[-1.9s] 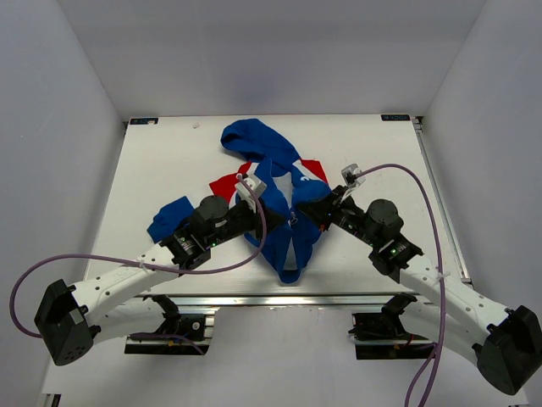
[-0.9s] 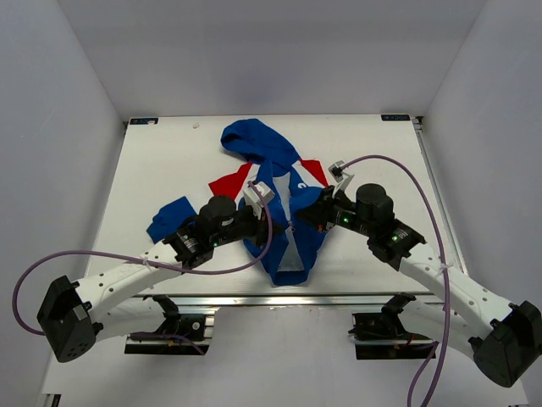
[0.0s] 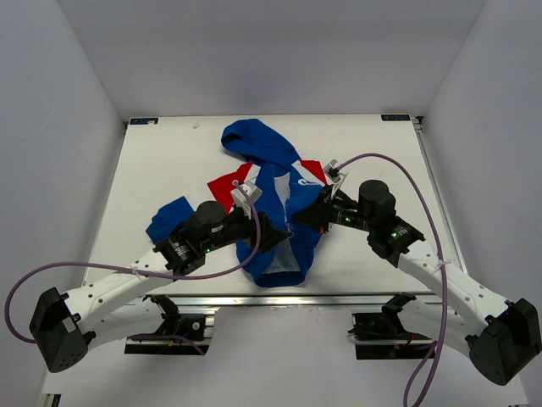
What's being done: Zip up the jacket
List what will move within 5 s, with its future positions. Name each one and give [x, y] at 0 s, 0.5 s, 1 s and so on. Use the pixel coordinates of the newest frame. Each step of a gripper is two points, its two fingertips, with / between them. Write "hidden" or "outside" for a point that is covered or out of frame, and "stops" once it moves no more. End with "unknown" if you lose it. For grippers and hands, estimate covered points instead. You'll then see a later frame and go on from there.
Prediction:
robot's left gripper: [272, 221]/[287, 234] [257, 229]/[271, 232] [270, 233]/[277, 237] [276, 237]/[281, 239] [283, 237]/[284, 238] [284, 237]/[285, 237] stops
robot's right gripper: [291, 216]/[291, 216] [291, 218]/[291, 218] [289, 224]/[289, 224] [289, 223]/[289, 223] [289, 223]/[289, 223] [288, 224]/[288, 224] [288, 223]/[288, 223] [289, 221]/[289, 221] [289, 224]/[295, 221] [296, 235]/[315, 220] [292, 273]/[302, 252]

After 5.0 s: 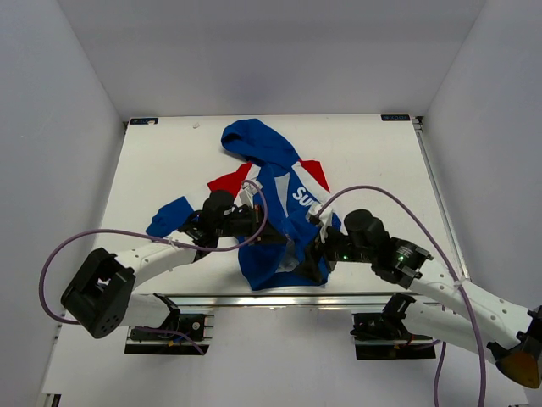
robot's right gripper: [292, 270]/[303, 249] [278, 271]/[289, 254] [278, 259]/[291, 246] [277, 250]/[287, 240] [283, 250]/[286, 247] [280, 249]/[290, 241] [278, 246]/[287, 238] [283, 242]/[284, 241] [286, 243]/[286, 243] [287, 241]/[287, 241] [290, 241]/[290, 241]

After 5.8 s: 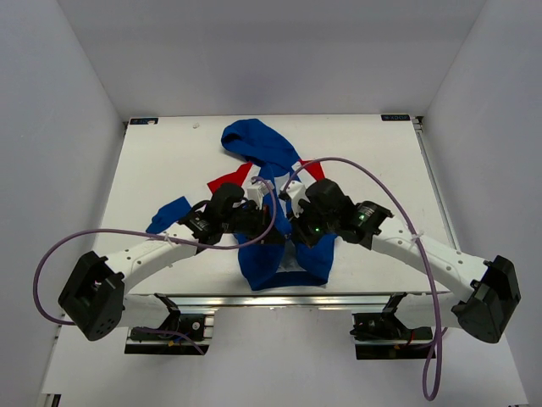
robot's left gripper: [284, 242]/[284, 242] [283, 241]/[283, 241] [273, 247]/[281, 249] [253, 231]/[273, 241] [263, 217]/[282, 231] [275, 218]/[279, 222] [274, 223]/[274, 223] [268, 224]/[283, 237] [270, 218]/[289, 237] [268, 212]/[285, 225] [282, 220]/[284, 222]
robot's right gripper: [292, 237]/[292, 237] [288, 232]/[288, 232] [282, 224]/[282, 224] [283, 221]/[283, 221] [281, 216]/[281, 216] [281, 214]/[281, 214] [278, 213]/[278, 213] [283, 212]/[283, 212] stops

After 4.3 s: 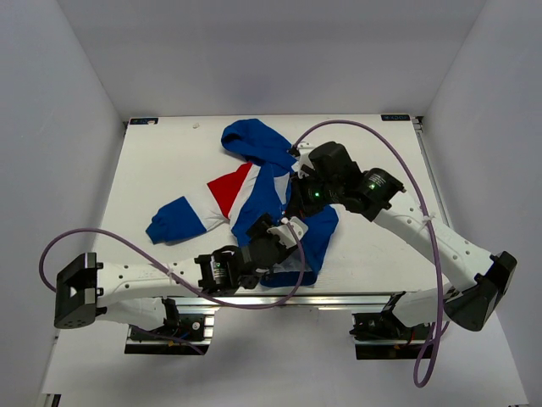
robot's left gripper: [269, 217]/[287, 232] [277, 214]/[285, 221] [286, 223]/[286, 223] [273, 212]/[293, 231] [273, 211]/[288, 225] [284, 218]/[284, 218] [278, 220]/[278, 220] [285, 229]/[285, 229] [286, 235]/[286, 235] [285, 244]/[285, 244] [281, 262]/[287, 268]
robot's right gripper: [286, 211]/[286, 211] [286, 211]/[286, 211] [285, 213]/[285, 213] [285, 212]/[285, 212] [284, 213]/[284, 213] [286, 212]/[286, 212] [281, 210]/[281, 210] [283, 208]/[283, 208] [283, 179]/[283, 179] [286, 145]/[286, 145] [279, 156]/[290, 146]

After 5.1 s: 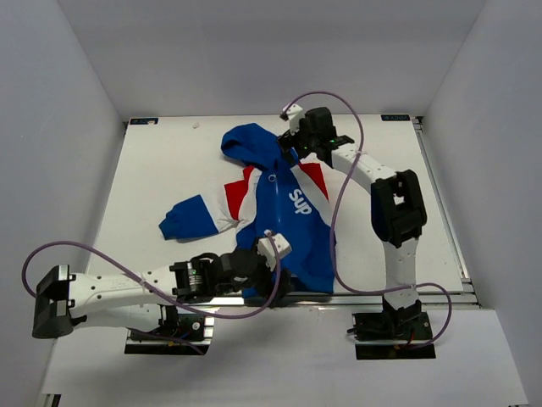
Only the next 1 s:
robot's left gripper: [277, 263]/[294, 284] [248, 235]/[275, 244] [157, 180]/[179, 161]
robot's right gripper: [282, 155]/[298, 141] [313, 123]/[337, 119] [361, 169]/[388, 177]

